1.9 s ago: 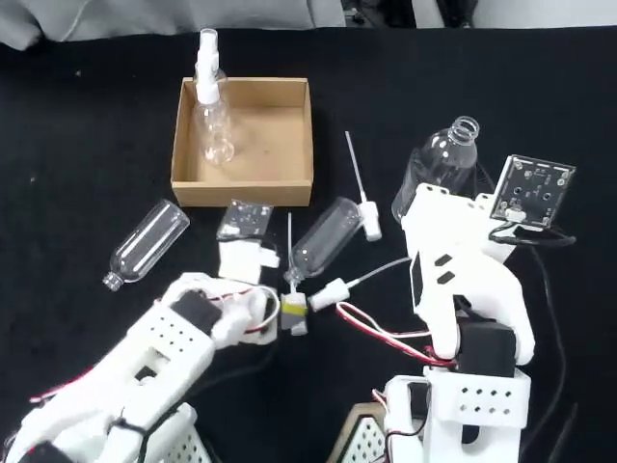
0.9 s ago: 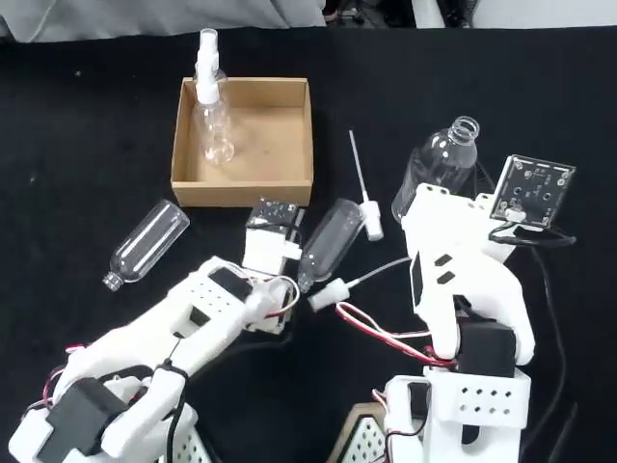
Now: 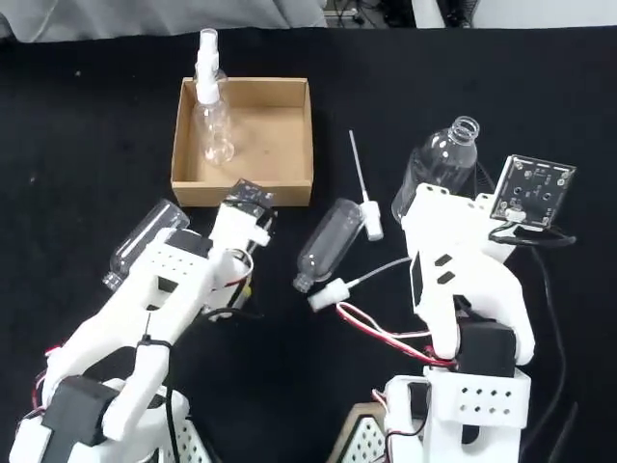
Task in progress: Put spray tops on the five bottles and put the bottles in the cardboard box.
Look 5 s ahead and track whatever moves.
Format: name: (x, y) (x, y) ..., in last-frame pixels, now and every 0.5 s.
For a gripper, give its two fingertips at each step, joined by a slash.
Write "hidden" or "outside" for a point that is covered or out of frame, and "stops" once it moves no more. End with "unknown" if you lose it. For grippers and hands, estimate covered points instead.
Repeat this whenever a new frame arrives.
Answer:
white spray top: hidden (238, 267) (222, 281) stops
left gripper: (237, 305)/(225, 299) (209, 307)/(198, 295) (183, 311)/(174, 296) (187, 293)/(171, 274) (191, 279)/(165, 272) (188, 284)/(161, 275) (177, 306)/(160, 281) (177, 312)/(163, 285) (182, 316)/(171, 288) (175, 310)/(170, 282) (171, 303)/(170, 276)

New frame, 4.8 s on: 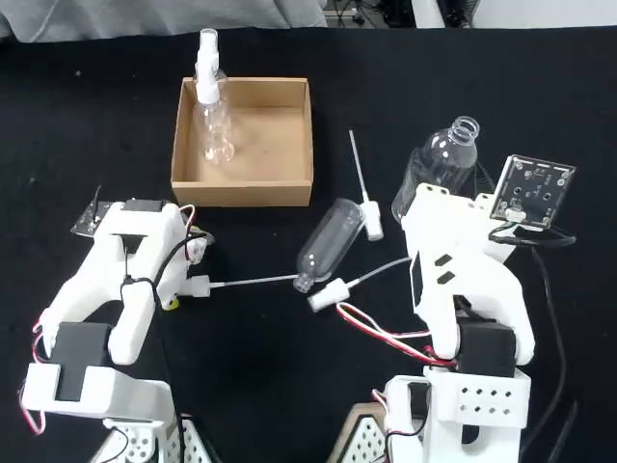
white spray top: (223, 285) (224, 281) (224, 282) (221, 289) (218, 292) (213, 294) (200, 291) (182, 263) (170, 222) (161, 179) (154, 173)
clear plastic bottle: (442, 171) (442, 171) (442, 171) (442, 171) (442, 171) (441, 172) (438, 174) (438, 176) (435, 176) (423, 177) (397, 180)
left gripper: (171, 307)/(169, 278) (173, 298)/(171, 274) (175, 291)/(174, 271) (176, 287)/(179, 269) (176, 285)/(180, 268) (170, 283)/(175, 267) (155, 275)/(162, 262) (138, 243)/(143, 238) (120, 172)/(121, 196) (111, 134)/(109, 156) (103, 129)/(100, 150)
right gripper: (416, 151)/(469, 160) (416, 151)/(469, 160) (416, 151)/(469, 160) (416, 151)/(469, 160) (416, 151)/(469, 160) (416, 152)/(469, 161) (414, 155)/(467, 163) (413, 157)/(466, 165) (410, 158)/(463, 165) (397, 161)/(450, 165) (370, 168)/(423, 166)

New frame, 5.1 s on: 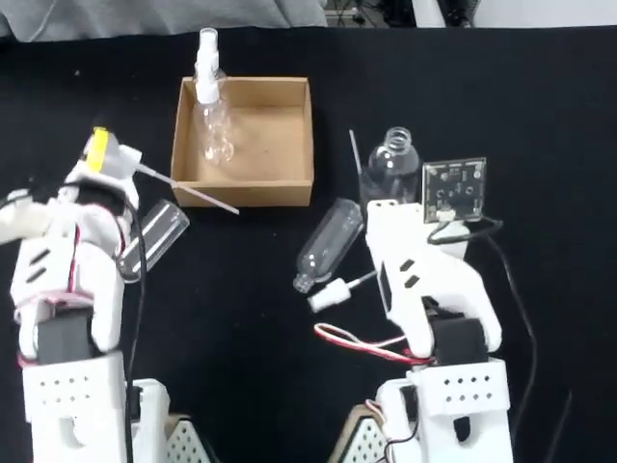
white spray top: (153, 174) (143, 180) (122, 186) (110, 191) (117, 190) (123, 189) (140, 192) (156, 196) (170, 201) (190, 209) (212, 219)
clear plastic bottle: (391, 180) (364, 188) (336, 202) (311, 220) (299, 230) (288, 239) (282, 244) stops
left gripper: (101, 130)/(98, 150) (85, 143)/(81, 164) (58, 158)/(55, 176) (42, 168)/(40, 185) (49, 167)/(47, 183) (56, 165)/(54, 182) (75, 162)/(71, 180) (92, 161)/(87, 179) (110, 162)/(104, 179) (136, 165)/(128, 182) (164, 171)/(154, 186)
right gripper: (364, 170)/(417, 167) (337, 181)/(388, 171) (309, 200)/(356, 176) (284, 223)/(324, 191) (273, 232)/(310, 200) (262, 242)/(297, 209) (258, 247)/(291, 213) stops

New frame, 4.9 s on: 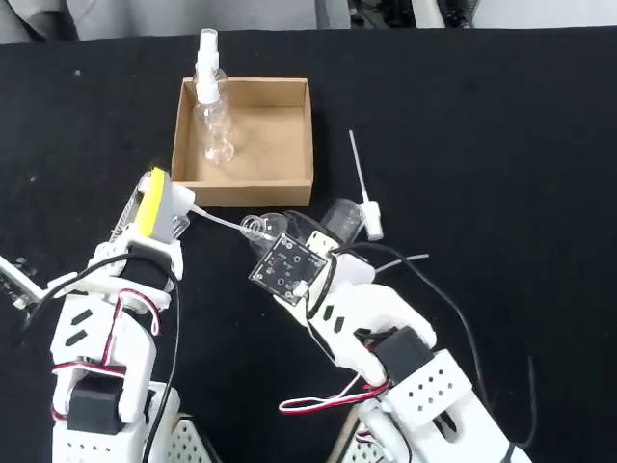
white spray top: (208, 217) (225, 225) (254, 236) (256, 236) (257, 236) (257, 236) (262, 238) (264, 238) (263, 238) (262, 238) (263, 232)
left gripper: (160, 170)/(150, 185) (182, 175)/(170, 191) (224, 189)/(208, 199) (233, 192)/(215, 200) (237, 194)/(217, 201) (237, 194)/(217, 201) (259, 210)/(222, 215) (266, 215)/(220, 221) (259, 211)/(213, 219) (240, 200)/(195, 212) (207, 182)/(165, 203)

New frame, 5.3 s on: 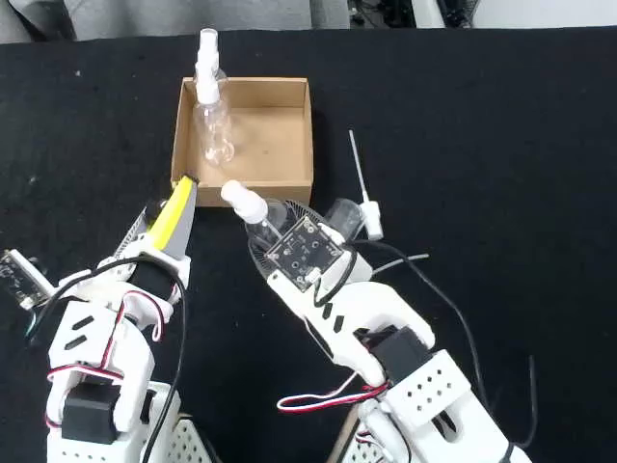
white spray top: (265, 223) (251, 233) (248, 238) (255, 239) (258, 239) (258, 239) (257, 239) (268, 232) (278, 221) (287, 203) (287, 176)
clear plastic bottle: (274, 234) (259, 245) (254, 249) (259, 248) (261, 246) (261, 246) (261, 246) (270, 239) (278, 227) (287, 210) (287, 185)
left gripper: (190, 176)/(153, 203) (209, 175)/(169, 198) (226, 180)/(184, 198) (240, 189)/(198, 201) (224, 189)/(183, 203) (165, 182)/(124, 205) (121, 186)/(85, 214) (111, 213)/(94, 227) (106, 229)/(99, 236) (107, 229)/(100, 236) (104, 224)/(98, 231)
right gripper: (250, 242)/(287, 203) (235, 252)/(274, 212) (229, 254)/(269, 215) (233, 252)/(272, 213) (234, 249)/(273, 210) (234, 248)/(272, 210) (233, 248)/(272, 210) (243, 241)/(283, 205) (251, 230)/(295, 194) (257, 212)/(307, 175) (255, 185)/(308, 148)

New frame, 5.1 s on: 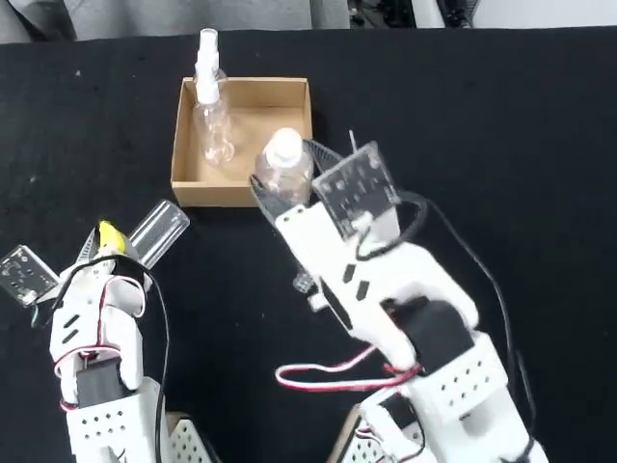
white spray top: (284, 168) (257, 135) (234, 123) (218, 129) (205, 136) (202, 145) (200, 150) (198, 153) (201, 151) stops
clear plastic bottle: (284, 177) (261, 150) (239, 138) (223, 143) (209, 150) (207, 158) (206, 162) stops
right gripper: (252, 177)/(306, 141) (231, 150)/(281, 119) (213, 142)/(256, 113) (196, 143)/(241, 118) (183, 146)/(228, 124) (184, 156)/(225, 135) (181, 163)/(222, 140) (178, 166)/(221, 143) (181, 163)/(225, 142) (182, 161)/(228, 141) (186, 163)/(233, 141)

